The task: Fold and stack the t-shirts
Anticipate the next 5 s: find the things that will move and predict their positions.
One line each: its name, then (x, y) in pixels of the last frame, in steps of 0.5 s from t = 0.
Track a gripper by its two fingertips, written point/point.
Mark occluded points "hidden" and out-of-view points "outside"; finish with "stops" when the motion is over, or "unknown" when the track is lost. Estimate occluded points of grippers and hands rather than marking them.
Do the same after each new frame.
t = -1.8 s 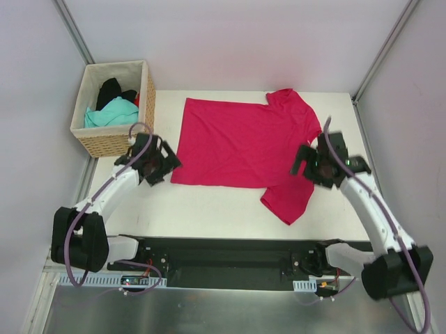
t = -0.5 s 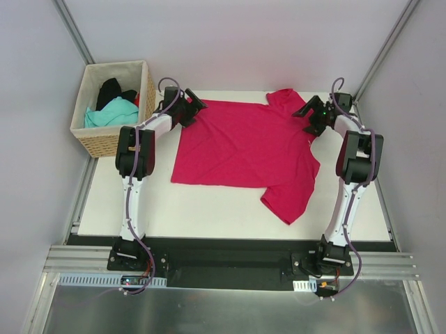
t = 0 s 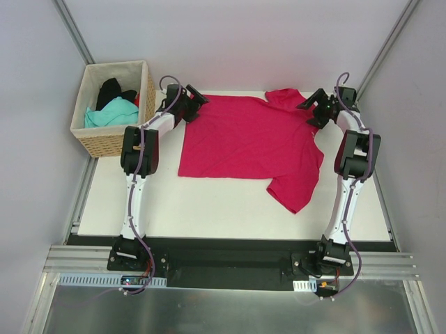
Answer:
robot's left gripper: (198, 114)/(208, 100) (196, 105)/(208, 92) (173, 156)/(184, 144) (172, 181)/(180, 172) (177, 176)/(184, 168) (179, 175)/(180, 174) stops
robot's right gripper: (298, 108)/(308, 121) (299, 94)/(308, 108) (300, 161)/(314, 176) (300, 188)/(317, 204) (301, 191)/(318, 207) (297, 199)/(314, 214) (291, 207)/(308, 221) (292, 205)/(304, 216) (290, 201)/(298, 209) (291, 206)/(299, 213) (296, 211)/(296, 211)

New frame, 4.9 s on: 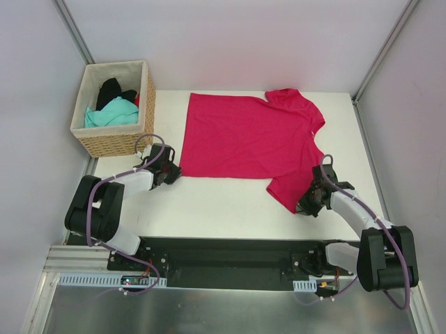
red t-shirt: (259, 141) (257, 140) (255, 137) (255, 134) (255, 131) stops
robot's left gripper: (179, 174)/(180, 174) (178, 176)/(178, 176) (178, 172)/(178, 171) (179, 157)/(179, 157) (178, 151)/(178, 151) (178, 149)/(179, 149) (179, 149)/(179, 149) (181, 142)/(181, 142) (180, 142)/(180, 141) (180, 141)/(180, 141) (181, 138)/(182, 138)
robot's right gripper: (296, 211)/(296, 211) (300, 193)/(300, 193) (312, 172)/(312, 172) (318, 153)/(318, 153) (318, 146)/(318, 146) (320, 142)/(320, 142) (320, 140)/(320, 140) (319, 136)/(319, 136) stops

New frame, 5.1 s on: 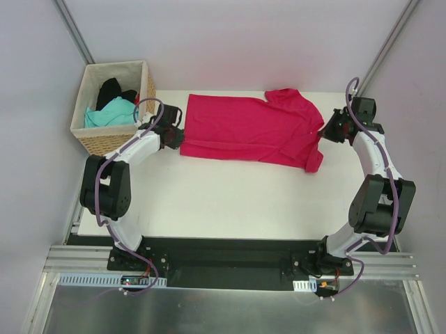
robot's left gripper: (181, 140)/(181, 140) (180, 141)/(180, 141) (181, 139)/(181, 139) (181, 138)/(181, 137) (180, 136)/(180, 136) (181, 135)/(182, 135) (182, 133)/(183, 133) (184, 133)/(184, 132) stops
robot's right gripper: (320, 134)/(320, 134) (321, 133)/(321, 133) (319, 134)/(319, 134) (318, 129)/(318, 129) (319, 127)/(319, 127) (316, 126)/(316, 126) (315, 124)/(315, 124) (315, 120)/(315, 120) (313, 120)/(313, 120) (313, 122)/(313, 122) (312, 118)/(312, 118)

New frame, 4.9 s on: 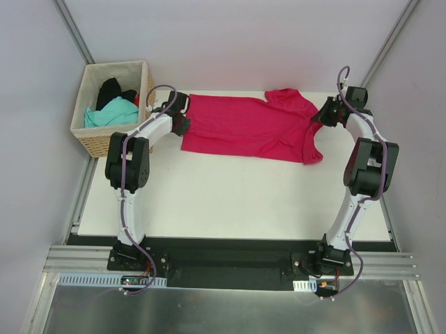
robot's left gripper: (185, 130)/(185, 130) (184, 131)/(184, 131) (184, 131)/(184, 131) (179, 126)/(197, 112) (178, 138)/(197, 126) (177, 150)/(196, 141) (176, 147)/(194, 138) (178, 148)/(194, 140) (181, 150)/(189, 146) (180, 149)/(184, 148) (180, 147)/(181, 147)
robot's right gripper: (313, 119)/(313, 119) (312, 113)/(312, 113) (309, 116)/(309, 116) (307, 107)/(325, 115) (321, 157)/(339, 161) (316, 159)/(331, 159) (316, 163)/(326, 161) (318, 162)/(325, 160) (320, 161)/(323, 161) stops

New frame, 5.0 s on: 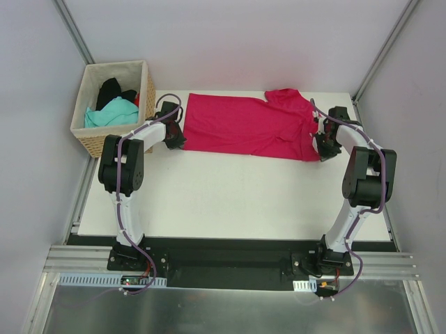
robot's left gripper: (180, 147)/(181, 147) (180, 147)/(181, 147) (177, 147)/(178, 146) (177, 146)/(178, 146) (174, 146)/(174, 146) (171, 146)/(171, 146) (168, 147)/(169, 147) (167, 149)/(168, 148) (167, 149)/(167, 149) stops
robot's right gripper: (322, 160)/(322, 160) (314, 163)/(324, 161) (312, 161)/(321, 159) (314, 158)/(314, 158) (322, 158)/(322, 158) (328, 159)/(328, 159) (331, 159)/(331, 159) (332, 159)/(332, 159) (331, 159)/(331, 159) (334, 166)/(334, 166) (336, 165)/(336, 165)

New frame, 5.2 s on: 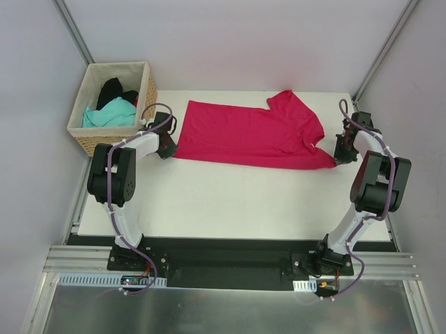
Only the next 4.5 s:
red t-shirt: (256, 134) (250, 138) (250, 138) (250, 138) (250, 138) (249, 138) (249, 138) (250, 139) stops
robot's left gripper: (168, 156)/(169, 156) (161, 163)/(170, 158) (175, 139)/(196, 130) (180, 148)/(199, 140) (170, 154)/(186, 149) (163, 158)/(172, 156) (167, 143)/(181, 139) (173, 159)/(186, 155) (171, 169)/(183, 164) (172, 146)/(189, 139)
robot's right gripper: (338, 163)/(338, 163) (334, 165)/(352, 169) (306, 138)/(326, 148) (284, 152)/(299, 165) (287, 153)/(303, 166) (289, 154)/(306, 166) (289, 154)/(306, 166) (290, 155)/(307, 166) (295, 154)/(313, 164) (293, 131)/(312, 142)

